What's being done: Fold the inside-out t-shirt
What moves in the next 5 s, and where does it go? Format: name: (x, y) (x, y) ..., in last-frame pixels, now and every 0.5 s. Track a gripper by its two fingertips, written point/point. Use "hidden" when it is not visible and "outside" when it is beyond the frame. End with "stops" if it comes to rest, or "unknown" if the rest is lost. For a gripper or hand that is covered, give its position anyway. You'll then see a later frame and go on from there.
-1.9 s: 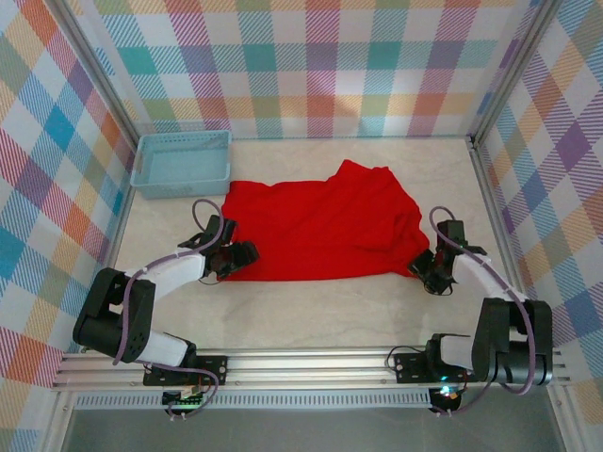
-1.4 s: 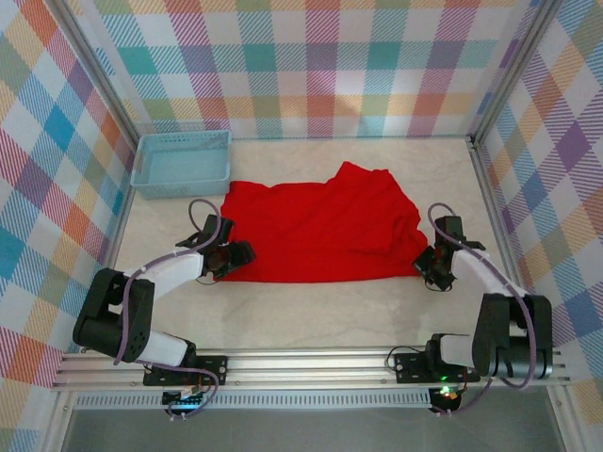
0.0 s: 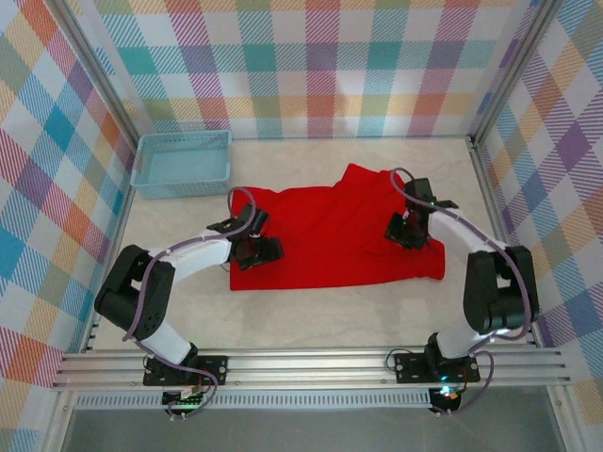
red t-shirt: (335, 234) (334, 234) (334, 234) (331, 234) (327, 236) (325, 237) stops
robot's left gripper: (256, 261)/(277, 254) (252, 265)/(273, 259) (250, 265)/(271, 259) (248, 266)/(269, 260) (242, 270)/(264, 263) stops
robot's right gripper: (389, 237)/(396, 241) (384, 208)/(389, 209) (384, 240)/(393, 244) (370, 206)/(372, 208) (386, 224)/(391, 225) (365, 237)/(371, 240) (369, 230)/(370, 230) (373, 207)/(373, 207) (369, 213)/(379, 214) (363, 228)/(365, 228) (362, 201)/(363, 201)

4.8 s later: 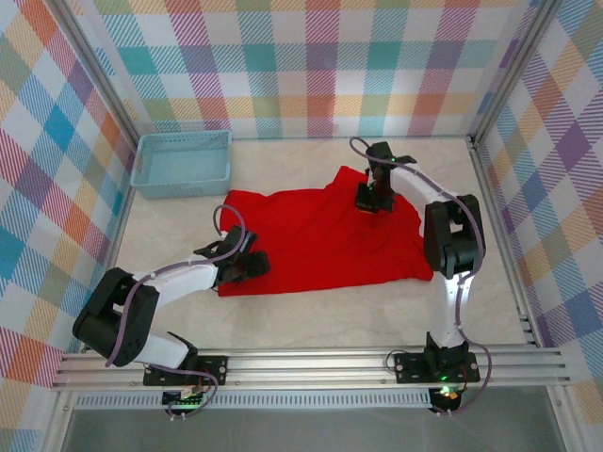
red t-shirt: (325, 236) (318, 241) (314, 243) (314, 243) (314, 243) (315, 242) (316, 242) (316, 242) (316, 243) (333, 257) (337, 264)
robot's left gripper: (241, 271)/(262, 265) (233, 276)/(256, 268) (262, 259)/(287, 256) (331, 242)/(353, 243) (346, 228)/(352, 228) (342, 224)/(342, 224) (332, 216)/(335, 216) (306, 222)/(329, 219) (268, 263)/(293, 259) (287, 283)/(314, 280) (232, 220)/(258, 209)
robot's right gripper: (362, 210)/(363, 210) (372, 214)/(385, 216) (369, 213)/(384, 216) (368, 214)/(378, 216) (373, 213)/(374, 213) (383, 208)/(384, 208) (382, 207)/(388, 208) (379, 204)/(393, 208) (366, 229)/(380, 234) (388, 246)/(403, 255) (384, 180)/(403, 187)

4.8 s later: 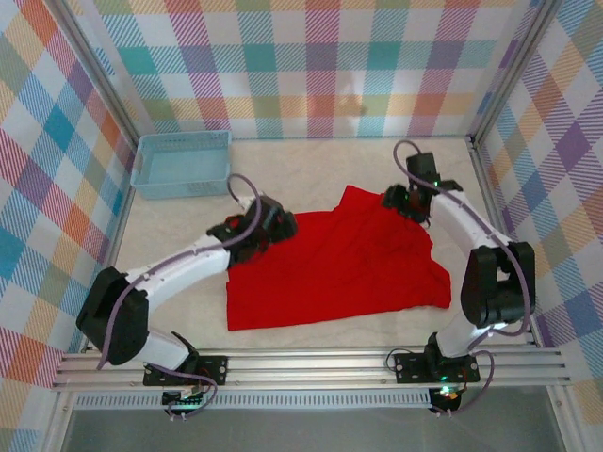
robot's left gripper: (260, 232)/(288, 222) (221, 232)/(246, 221) (234, 225)/(250, 218) (233, 229)/(236, 228) (226, 245)/(230, 244) (210, 264)/(230, 253) (214, 256)/(236, 245) (216, 256)/(232, 249) (224, 248)/(229, 246) (223, 226)/(224, 226) (217, 228)/(225, 225)
robot's right gripper: (388, 204)/(407, 212) (380, 188)/(400, 193) (376, 192)/(389, 195) (386, 187)/(387, 187) (394, 221)/(398, 222) (395, 221)/(410, 227) (379, 195)/(394, 200) (366, 193)/(380, 195) (379, 191)/(380, 191) (389, 162)/(389, 162) (384, 133)/(385, 133)

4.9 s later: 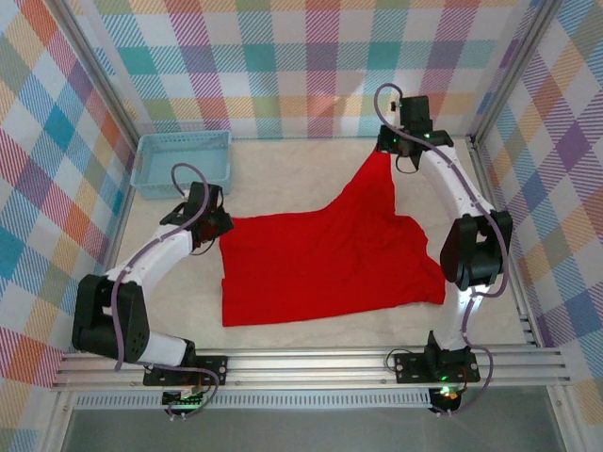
red t-shirt: (335, 257) (336, 256) (336, 254) (336, 253) (335, 255) (334, 268) (334, 273) stops
robot's left gripper: (218, 224)/(223, 222) (216, 222)/(234, 214) (225, 221)/(234, 218) (227, 209)/(228, 209) (219, 222)/(219, 222) (228, 240)/(229, 240) (222, 262)/(227, 260) (208, 268)/(224, 260) (244, 260)/(257, 257) (235, 273)/(242, 271) (217, 263)/(234, 256)
robot's right gripper: (386, 138)/(387, 138) (375, 131)/(376, 131) (380, 135)/(381, 135) (389, 134)/(390, 134) (404, 153)/(405, 154) (427, 224)/(428, 224) (431, 270)/(432, 271) (431, 256)/(446, 268) (383, 238)/(398, 247) (386, 250)/(399, 256) (394, 232)/(409, 238)

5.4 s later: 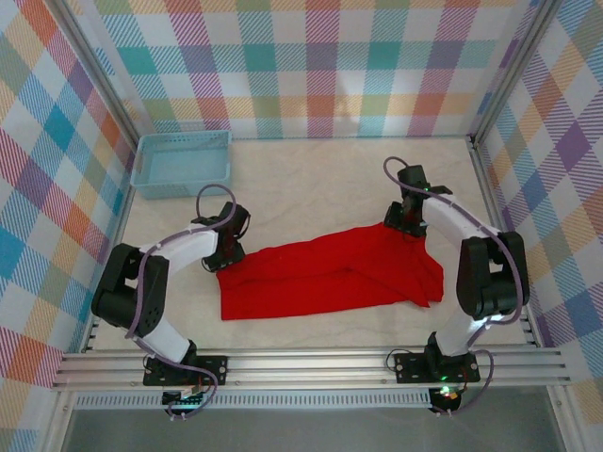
robot's left gripper: (218, 263)/(231, 258) (223, 252)/(223, 251) (207, 252)/(222, 243) (200, 262)/(221, 250) (211, 268)/(221, 262) (213, 267)/(221, 263) (213, 267)/(220, 263) (207, 268)/(220, 261) (226, 250)/(248, 243) (224, 261)/(248, 250) (215, 261)/(239, 249)
robot's right gripper: (391, 224)/(407, 230) (399, 227)/(409, 231) (401, 215)/(413, 220) (383, 249)/(400, 253) (382, 259)/(392, 261) (383, 247)/(392, 247) (385, 240)/(386, 240) (371, 222)/(387, 221) (390, 244)/(423, 249) (394, 250)/(424, 260) (400, 249)/(414, 254)

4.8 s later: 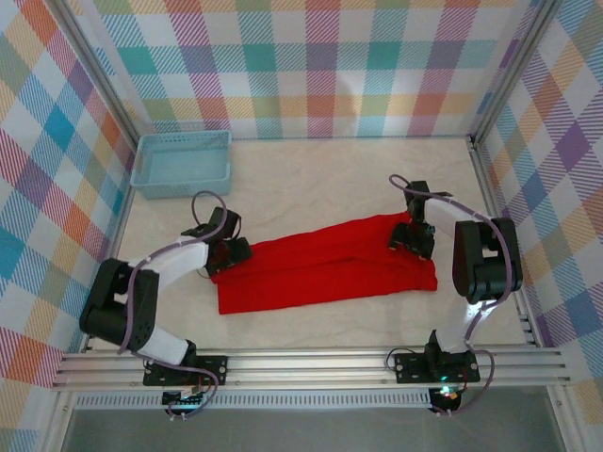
red t-shirt: (327, 265) (331, 265) (340, 265) (324, 266) (313, 269) (304, 274) (299, 276) (296, 274) stops
robot's left gripper: (220, 264)/(243, 253) (232, 258)/(257, 249) (248, 264)/(271, 259) (248, 267)/(269, 261) (258, 270)/(273, 265) (254, 278)/(269, 272) (252, 280)/(266, 274) (219, 278)/(238, 268) (242, 264)/(268, 257) (278, 253)/(296, 253) (233, 287)/(237, 286)
robot's right gripper: (397, 249)/(418, 257) (404, 249)/(407, 250) (418, 240)/(420, 240) (366, 223)/(368, 222) (313, 236)/(316, 236) (292, 241)/(295, 241) (276, 247)/(279, 247) (267, 244)/(287, 243) (319, 250)/(339, 249) (326, 243)/(344, 245) (336, 253)/(348, 254)

